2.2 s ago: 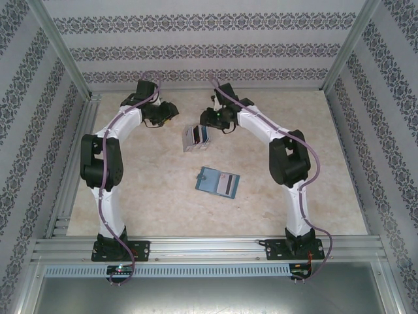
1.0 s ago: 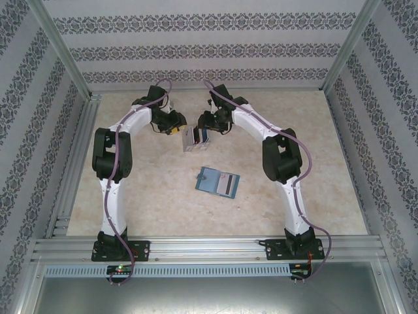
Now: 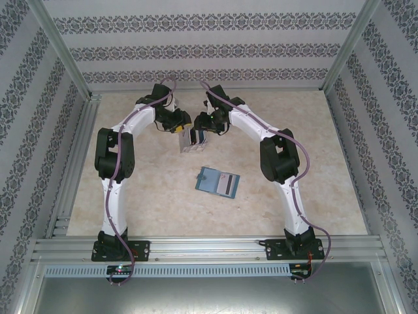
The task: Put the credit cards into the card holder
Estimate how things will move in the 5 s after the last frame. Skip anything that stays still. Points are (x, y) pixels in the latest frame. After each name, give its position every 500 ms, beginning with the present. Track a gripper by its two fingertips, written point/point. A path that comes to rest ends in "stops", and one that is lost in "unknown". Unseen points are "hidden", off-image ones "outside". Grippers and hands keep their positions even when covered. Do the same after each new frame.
white card with black stripe: (202, 134) (201, 134) (201, 133) (201, 132) (202, 130) (209, 127) (216, 128) (219, 146) (223, 164) (225, 179) (224, 183)
robot's left gripper: (184, 128)/(190, 125) (185, 129)/(191, 126) (185, 129)/(191, 125) (185, 129)/(191, 125) (185, 129)/(191, 126) (184, 129)/(191, 125) (178, 124)/(185, 120) (177, 152)/(184, 150) (182, 163)/(188, 161) (187, 170)/(193, 169) (189, 173)/(196, 171)
robot's right gripper: (197, 129)/(207, 131) (195, 126)/(204, 128) (197, 127)/(202, 128) (199, 128)/(201, 129) (201, 126)/(202, 126) (210, 124)/(211, 124) (221, 121)/(221, 121) (227, 150)/(227, 150) (229, 159)/(229, 159) (232, 177)/(232, 177) (229, 180)/(229, 180)

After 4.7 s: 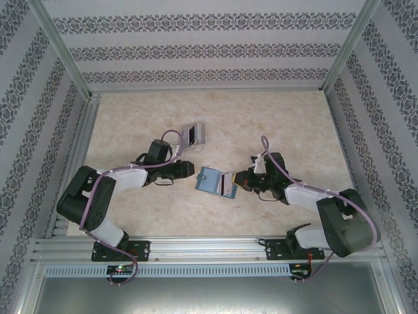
white card with black stripe: (226, 184) (222, 183) (221, 183) (223, 181) (220, 181) (220, 181) (221, 182) (215, 182) (209, 181) (208, 178) (207, 178)
robot's left gripper: (189, 172)/(195, 171) (191, 175)/(197, 174) (192, 176)/(198, 175) (195, 176)/(202, 175) (195, 177)/(202, 176) (196, 177)/(203, 176) (197, 177)/(203, 176) (196, 177)/(203, 176) (196, 177)/(203, 176) (195, 175)/(202, 174) (192, 172)/(201, 172)
robot's right gripper: (232, 180)/(232, 180) (228, 180)/(229, 180) (228, 180)/(228, 180) (230, 178)/(230, 178) (225, 179)/(226, 179) (226, 180)/(226, 180) (228, 181)/(228, 181) (223, 179)/(223, 180) (214, 179)/(215, 179) (211, 178)/(214, 179) (216, 169)/(221, 171)

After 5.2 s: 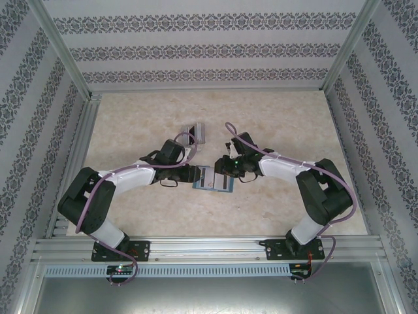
blue card holder wallet: (213, 179) (213, 179) (213, 179) (218, 179) (220, 179) (224, 179) (224, 179) (223, 178) (222, 178) stops
white card with black stripe: (207, 178) (207, 178) (208, 178) (212, 179) (215, 177) (218, 175) (217, 175) (216, 175) (213, 175) (213, 175) hidden
robot's left gripper: (190, 175)/(199, 176) (191, 173)/(203, 180) (193, 174)/(202, 180) (198, 174)/(199, 174) (203, 172)/(203, 172) (211, 170)/(211, 170) (212, 167)/(212, 167) (210, 168)/(210, 168) (205, 169)/(206, 169) (203, 170)/(203, 170) (195, 179)/(200, 178)
robot's right gripper: (216, 170)/(221, 172) (219, 174)/(224, 175) (222, 176)/(227, 178) (222, 175)/(228, 177) (218, 173)/(223, 175) (218, 172)/(225, 176) (220, 174)/(226, 179) (218, 170)/(225, 175) (219, 173)/(226, 177) (229, 174)/(235, 177) (226, 173)/(232, 175)

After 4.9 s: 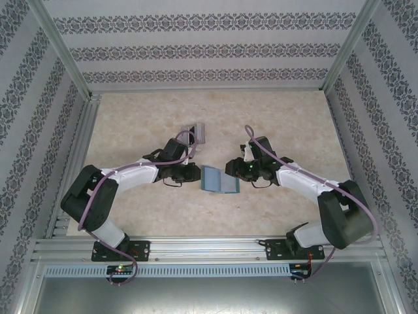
robot's left gripper: (198, 177)/(200, 177) (186, 173)/(195, 171) (178, 153)/(185, 151) (178, 142)/(184, 137) (176, 142)/(181, 137) (176, 144)/(182, 139) stops
robot's right gripper: (226, 171)/(232, 173) (225, 171)/(231, 173) (217, 156)/(224, 158) (202, 135)/(210, 138) (195, 127)/(204, 129) (194, 130)/(204, 132) stops

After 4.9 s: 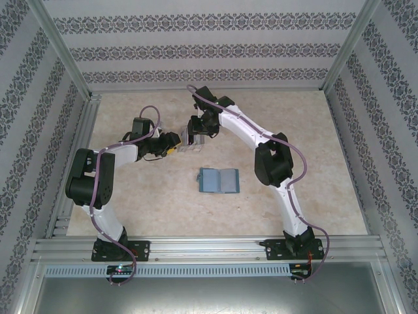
white card with pink pattern: (195, 135) (194, 135) (194, 134) (197, 133) (200, 128) (203, 124) (203, 120) (196, 121) (195, 125) (202, 140) (213, 170)
robot's left gripper: (176, 147)/(181, 142) (176, 147)/(182, 142) (177, 147)/(182, 142) (177, 148)/(183, 142) (177, 143)/(182, 138) (181, 137)/(186, 132) (187, 122)/(190, 118) (192, 121)/(194, 119) (194, 120)/(194, 120) (207, 137)/(207, 137) (216, 171)/(217, 171)
robot's right gripper: (192, 133)/(201, 133) (195, 133)/(199, 133) (198, 133)/(198, 133) (204, 131)/(204, 131) (208, 129)/(209, 129) (208, 125)/(208, 125) (209, 121)/(209, 121) (201, 123)/(201, 123) (205, 122)/(205, 122) (216, 141)/(218, 143) (230, 169)/(232, 171)

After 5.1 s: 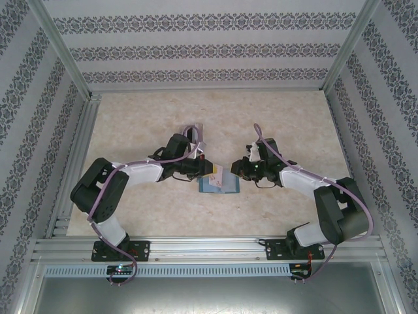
white card with pink pattern: (216, 176) (214, 180) (215, 180) (216, 179) (217, 178) (217, 177) (218, 177) (218, 178) (219, 177) (221, 168) (222, 163)
robot's left gripper: (216, 172)/(216, 172) (213, 176)/(214, 176) (215, 175)/(215, 175) (215, 176)/(215, 176) (216, 175)/(216, 175) (216, 174)/(216, 174) (217, 172)/(217, 172) (217, 174)/(217, 174) (218, 174)/(218, 173) (220, 164)/(220, 164) (221, 160)/(221, 160)
robot's right gripper: (230, 171)/(232, 172) (228, 173)/(231, 175) (229, 174)/(232, 175) (230, 175)/(232, 176) (231, 178)/(233, 179) (231, 177)/(234, 179) (231, 178)/(234, 179) (232, 177)/(235, 178) (234, 178)/(237, 179) (227, 169)/(232, 172) (223, 165)/(226, 166)

